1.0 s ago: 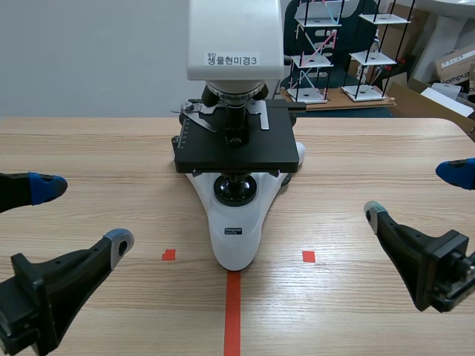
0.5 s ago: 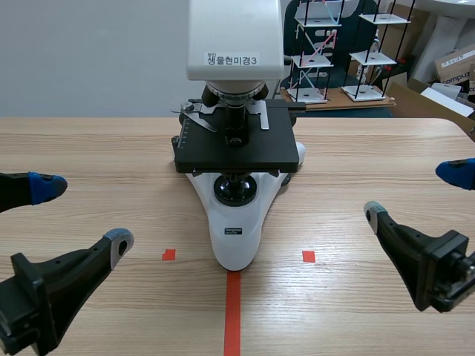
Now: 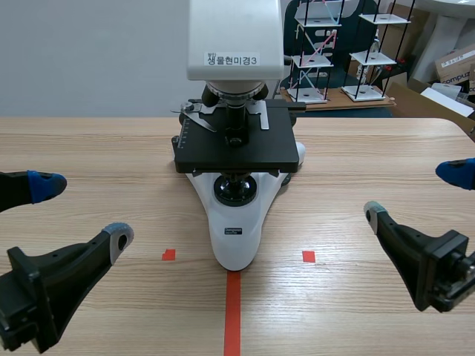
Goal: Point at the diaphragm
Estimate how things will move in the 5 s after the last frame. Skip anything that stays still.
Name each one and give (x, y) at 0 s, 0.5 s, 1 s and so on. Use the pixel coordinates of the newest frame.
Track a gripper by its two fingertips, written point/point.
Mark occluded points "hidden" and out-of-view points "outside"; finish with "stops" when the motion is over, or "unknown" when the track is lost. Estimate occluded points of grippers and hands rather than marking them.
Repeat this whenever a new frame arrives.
robot's left gripper: (64, 184)/(122, 230) (70, 190)/(114, 223) (86, 213)/(86, 213) (166, 281)/(166, 281) (207, 248)/(207, 248) (216, 238)/(216, 238) (213, 227)/(213, 227) (212, 224)/(212, 224) (211, 230)/(211, 230) stops

